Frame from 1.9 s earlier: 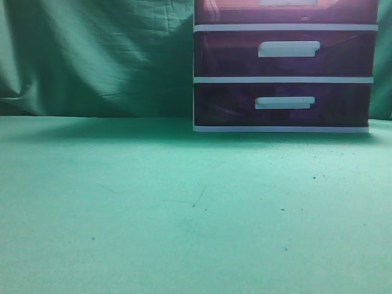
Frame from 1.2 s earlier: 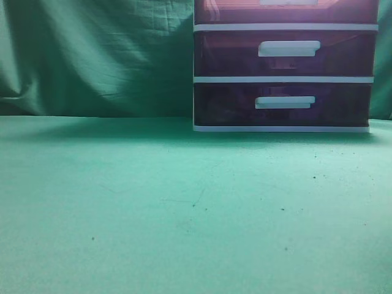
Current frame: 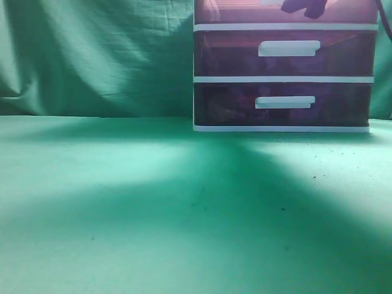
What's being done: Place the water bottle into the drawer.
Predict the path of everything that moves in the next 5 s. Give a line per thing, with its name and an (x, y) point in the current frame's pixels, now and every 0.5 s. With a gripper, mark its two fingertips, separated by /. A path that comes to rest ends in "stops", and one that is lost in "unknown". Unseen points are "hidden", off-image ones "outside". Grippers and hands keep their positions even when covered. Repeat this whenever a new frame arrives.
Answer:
translucent purple drawer: (285, 11) (285, 11) (292, 9) stops
clear water bottle: hidden hidden hidden hidden hidden hidden hidden hidden (225, 2) (249, 4) (280, 6)
black gripper: (282, 9)/(283, 0) (278, 2)/(278, 0) outside outside outside outside outside outside outside outside outside

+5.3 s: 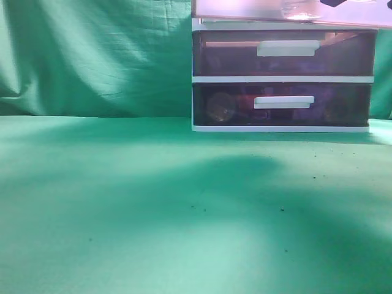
translucent purple drawer: (295, 11) (295, 11) (295, 11) (294, 9) (293, 9) (288, 10) (284, 11) stops
clear water bottle: (300, 8) (258, 7) (240, 5) (260, 6) (295, 8) (320, 10) (323, 10) stops
black gripper: (322, 2)/(322, 0) (322, 3)/(322, 0) outside outside outside outside (274, 7)/(275, 0) outside outside outside outside

